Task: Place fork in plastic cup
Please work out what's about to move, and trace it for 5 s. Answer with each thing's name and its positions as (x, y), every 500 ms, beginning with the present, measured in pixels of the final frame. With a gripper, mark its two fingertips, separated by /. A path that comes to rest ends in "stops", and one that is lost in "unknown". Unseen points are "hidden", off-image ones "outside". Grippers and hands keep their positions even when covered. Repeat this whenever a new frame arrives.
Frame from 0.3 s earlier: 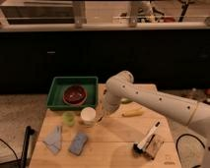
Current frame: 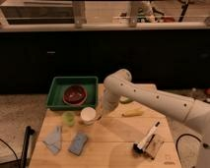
metal fork: (98, 118) (97, 117) (97, 115) (96, 114) (95, 113) (95, 111) (94, 110) (93, 108) (93, 107) (93, 107) (89, 108)
robot's right gripper: (102, 112)/(101, 111) (100, 110)/(99, 109) (98, 109)/(97, 108) (95, 107)/(94, 106) (94, 105)/(93, 104) (93, 104)/(92, 103) (93, 103)/(92, 102) (93, 102)/(92, 101) (94, 101)/(93, 101) (94, 101)/(93, 100) (91, 103)/(90, 102)

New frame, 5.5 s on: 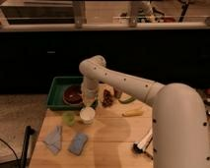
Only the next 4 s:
metal fork: (84, 109) (78, 109) (73, 111) (70, 112) (67, 113) (67, 115) (67, 117) (66, 118) (67, 119)
robot's right gripper: (85, 104)/(84, 103) (79, 104)/(78, 103) (74, 106)/(73, 105) (71, 107)/(70, 106) (68, 108)/(67, 107) (68, 109)/(67, 109) (68, 111)/(67, 110) (69, 114)/(64, 110) (75, 116)/(60, 106)

